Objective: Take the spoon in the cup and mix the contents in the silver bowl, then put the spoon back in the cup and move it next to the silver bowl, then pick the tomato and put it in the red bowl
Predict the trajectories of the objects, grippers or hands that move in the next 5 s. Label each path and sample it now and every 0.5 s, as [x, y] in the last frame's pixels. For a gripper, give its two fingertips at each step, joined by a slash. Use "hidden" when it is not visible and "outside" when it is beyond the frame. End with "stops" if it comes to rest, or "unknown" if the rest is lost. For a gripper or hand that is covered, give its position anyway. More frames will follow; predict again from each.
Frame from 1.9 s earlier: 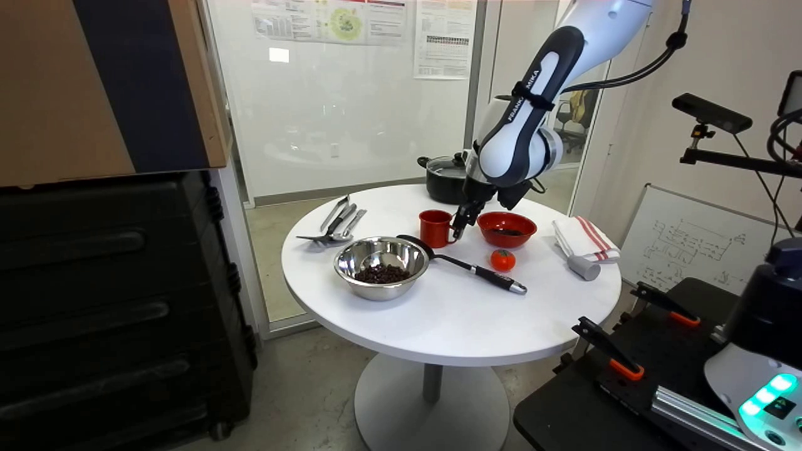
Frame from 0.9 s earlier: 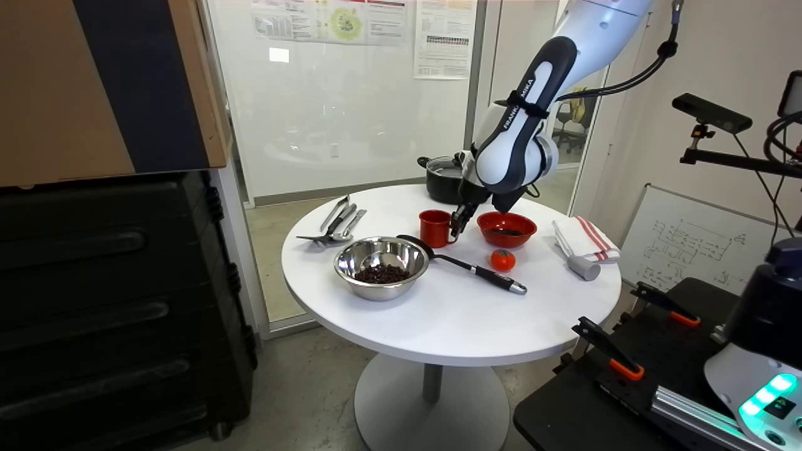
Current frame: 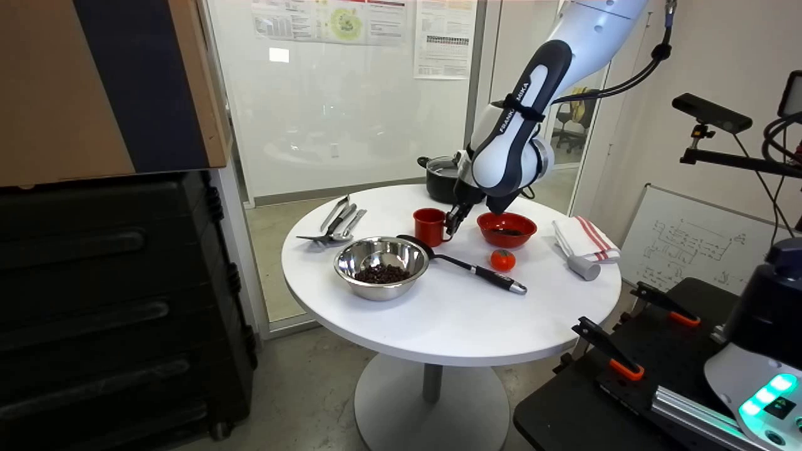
red cup: [431, 227] [432, 217] [434, 209] [434, 211] [434, 214] [431, 229] [446, 227] [451, 242] [457, 256] [459, 265] [449, 270]
gripper: [451, 231]/[448, 234] [447, 219]/[444, 222] [453, 216]/[450, 218] [456, 214]/[452, 216] [453, 220]/[449, 222] [453, 240]/[449, 241] [468, 234]/[464, 236] [477, 250]/[473, 253] [483, 259]/[480, 262] [489, 270]/[485, 274] [476, 279]/[469, 286]

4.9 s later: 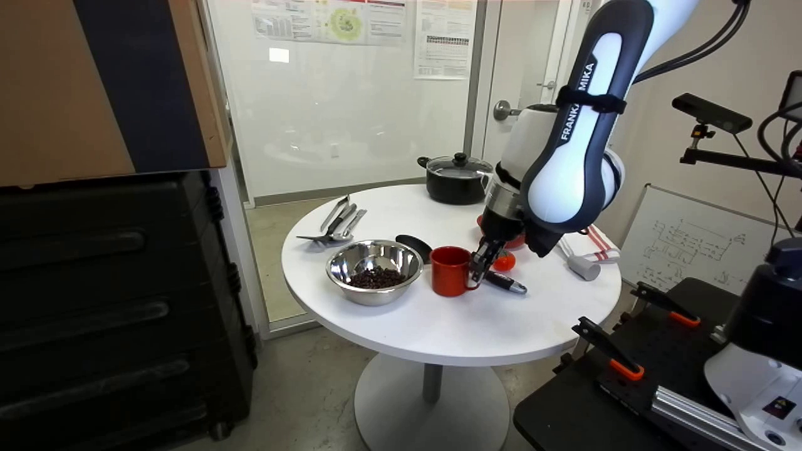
gripper: [477, 277]/[473, 281] [477, 278]/[462, 292] [479, 262]/[457, 279] [479, 240]/[454, 251] [490, 226]/[461, 229] [522, 218]/[492, 216] [522, 219]/[491, 217] [530, 228]/[497, 222] [535, 235]/[501, 228] [519, 247]/[485, 240] [517, 256]/[483, 250]

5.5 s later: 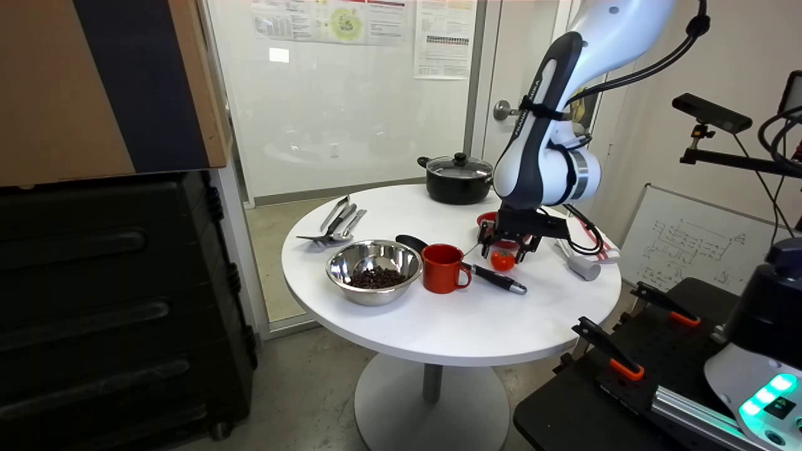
red tomato: [503, 261] [496, 249] [489, 237] [494, 205] [515, 199] [514, 208] [504, 223] stops
gripper: [514, 262]/[484, 257] [510, 262]/[487, 258] [498, 240]/[475, 234] [503, 207]/[481, 199] [528, 203]/[508, 194] [522, 213]/[503, 204] [511, 228]/[493, 218] [507, 233]/[488, 223] [509, 231]/[483, 217] [508, 213]/[482, 197] [504, 200]/[477, 182]

